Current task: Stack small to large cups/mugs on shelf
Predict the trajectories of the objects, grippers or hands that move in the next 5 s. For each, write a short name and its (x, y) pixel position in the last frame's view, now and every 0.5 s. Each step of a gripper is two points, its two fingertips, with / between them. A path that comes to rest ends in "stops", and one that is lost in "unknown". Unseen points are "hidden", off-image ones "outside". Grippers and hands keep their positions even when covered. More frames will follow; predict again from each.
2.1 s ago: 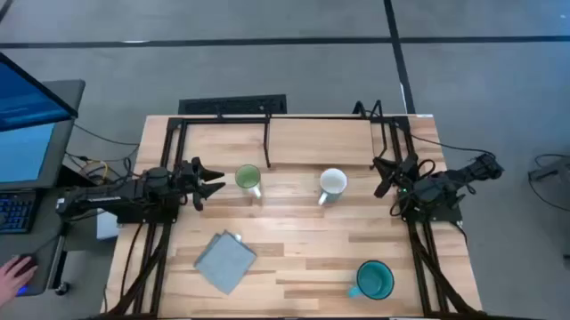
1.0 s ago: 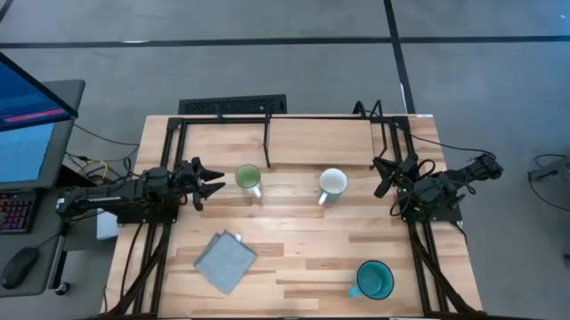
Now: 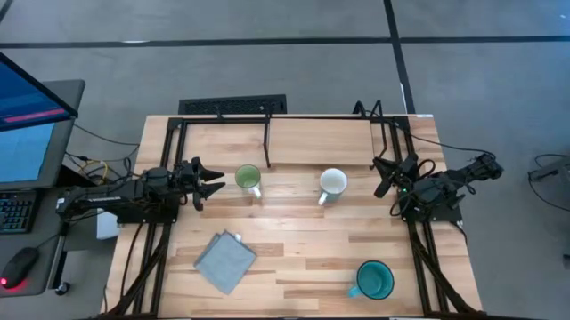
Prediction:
robot's left gripper: (225, 175)/(226, 184) (225, 175)/(226, 184) (225, 175)/(226, 184) (225, 175)/(226, 184) (225, 175)/(226, 183) (225, 174)/(226, 182) (224, 170)/(225, 177) (223, 168)/(225, 175) (223, 168)/(225, 175) (223, 167)/(224, 174) (245, 161)/(247, 169)

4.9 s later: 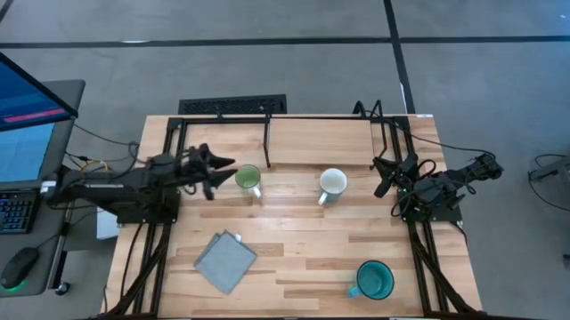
robot's left gripper: (237, 160)/(239, 169) (279, 171)/(281, 178) (314, 179)/(317, 185) (309, 185)/(317, 192) (315, 191)/(323, 197) (319, 193)/(327, 198) (320, 192)/(328, 198) (322, 188)/(330, 194) (316, 189)/(324, 195) (317, 190)/(324, 196) (322, 189)/(329, 195)

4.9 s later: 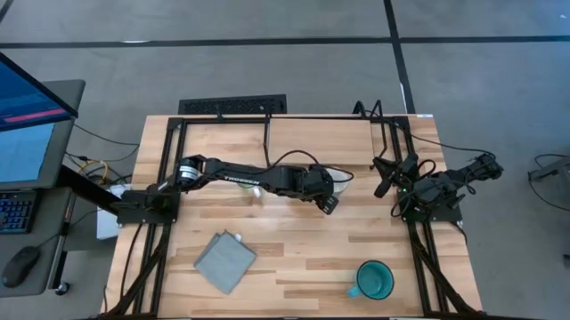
robot's left gripper: (320, 189)/(328, 195) (322, 192)/(330, 198) (323, 191)/(328, 195) (316, 194)/(319, 197) (316, 193)/(319, 195) (314, 194)/(317, 196) (315, 190)/(318, 192) (314, 189)/(317, 191) (311, 191)/(315, 195) (309, 196)/(313, 199) (313, 194)/(318, 197)

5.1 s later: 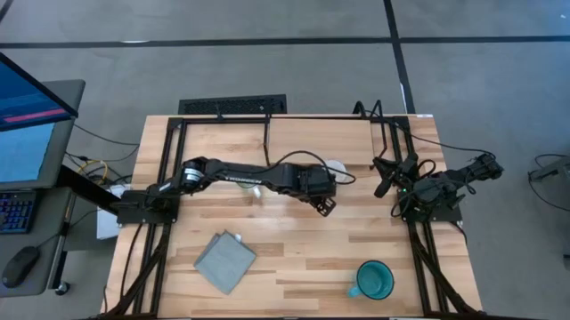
robot's left gripper: (316, 191)/(320, 195) (310, 175)/(312, 181) (310, 175)/(311, 181) (307, 171)/(307, 182) (299, 153)/(304, 165) (305, 161)/(308, 173) (308, 165)/(311, 176) (314, 166)/(316, 178) stops

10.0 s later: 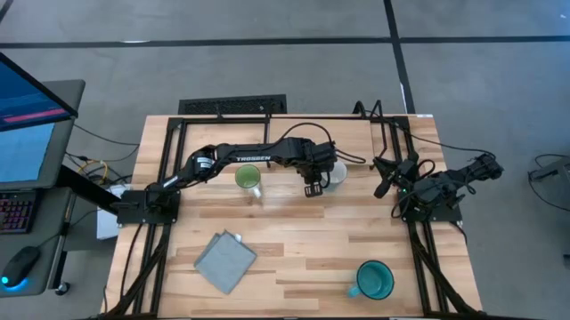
white mug: (332, 177) (332, 176) (332, 175) (333, 174) (334, 173) (335, 172) (333, 166) (324, 149) (309, 132) hidden hidden
robot's left gripper: (317, 174)/(318, 177) (317, 173)/(317, 176) (317, 173)/(317, 175) (316, 172)/(317, 175) (317, 171)/(318, 173) (319, 170)/(320, 172) (320, 168)/(320, 170) (310, 150)/(311, 152) (298, 137)/(300, 138) (290, 138)/(292, 139) (290, 145)/(292, 145)

